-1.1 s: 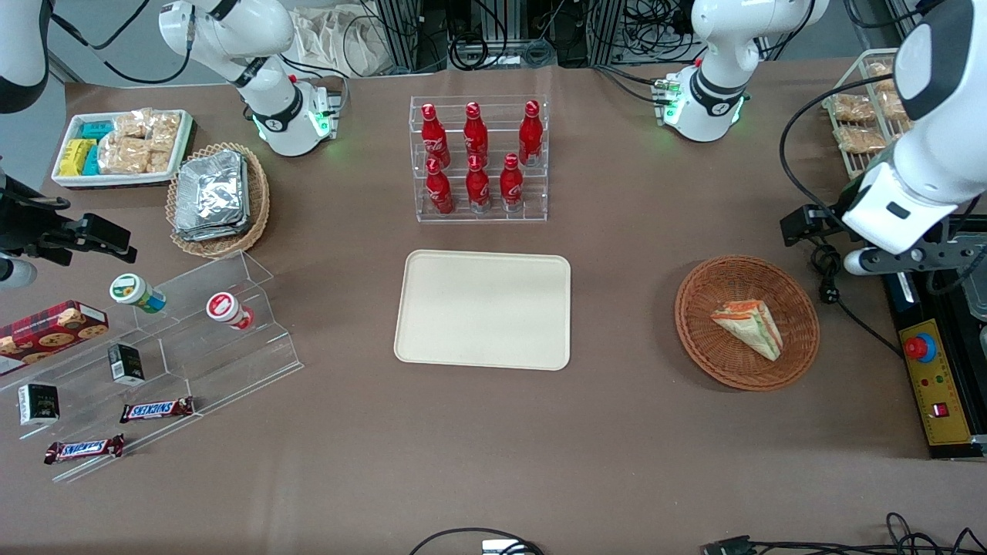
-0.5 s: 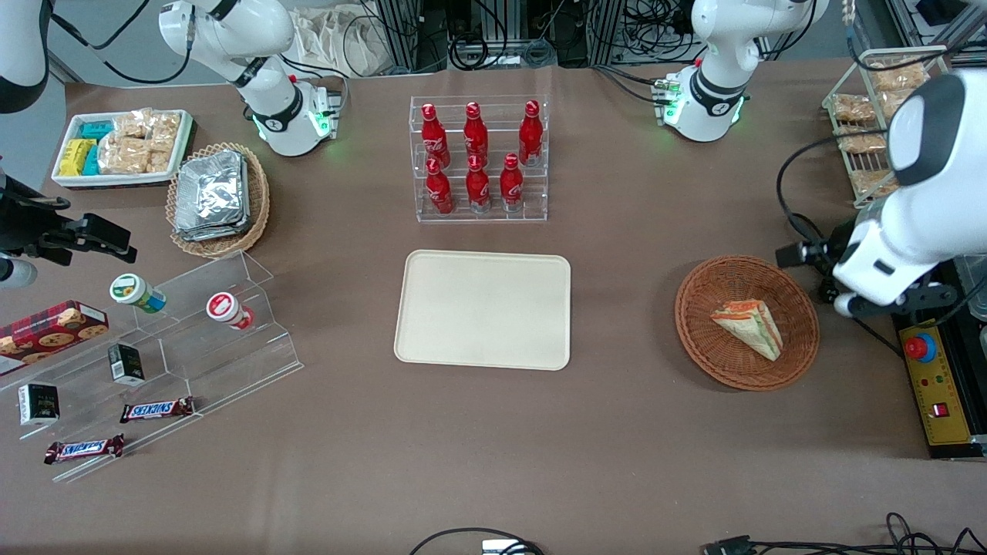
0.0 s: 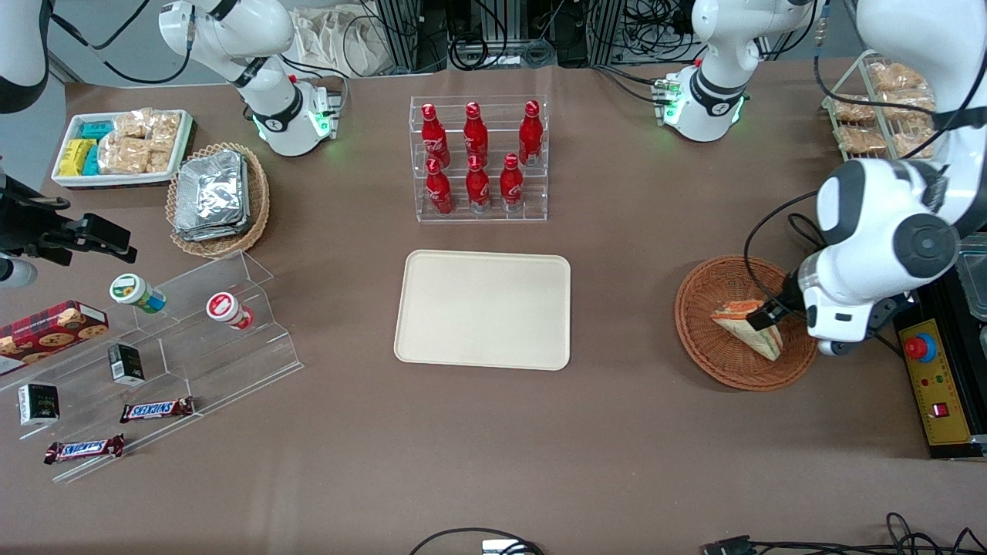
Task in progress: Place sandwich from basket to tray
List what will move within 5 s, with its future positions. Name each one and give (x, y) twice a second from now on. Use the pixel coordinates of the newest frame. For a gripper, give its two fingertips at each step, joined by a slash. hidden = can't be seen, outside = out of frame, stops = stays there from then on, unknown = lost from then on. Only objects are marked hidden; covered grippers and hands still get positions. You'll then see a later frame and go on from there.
triangular sandwich: (751, 327) (751, 327) (751, 327) (752, 327) (761, 329) (721, 324) (629, 299) hidden hidden hidden (543, 318)
gripper: (754, 318)/(789, 290) (747, 330)/(774, 298) (749, 335)/(775, 304) (744, 336)/(762, 316) (761, 328)/(773, 321) (725, 324)/(734, 322) (613, 298)/(621, 298) (549, 305)/(556, 305) (543, 309)/(554, 310) (539, 301)/(580, 302) (606, 259)/(654, 257)

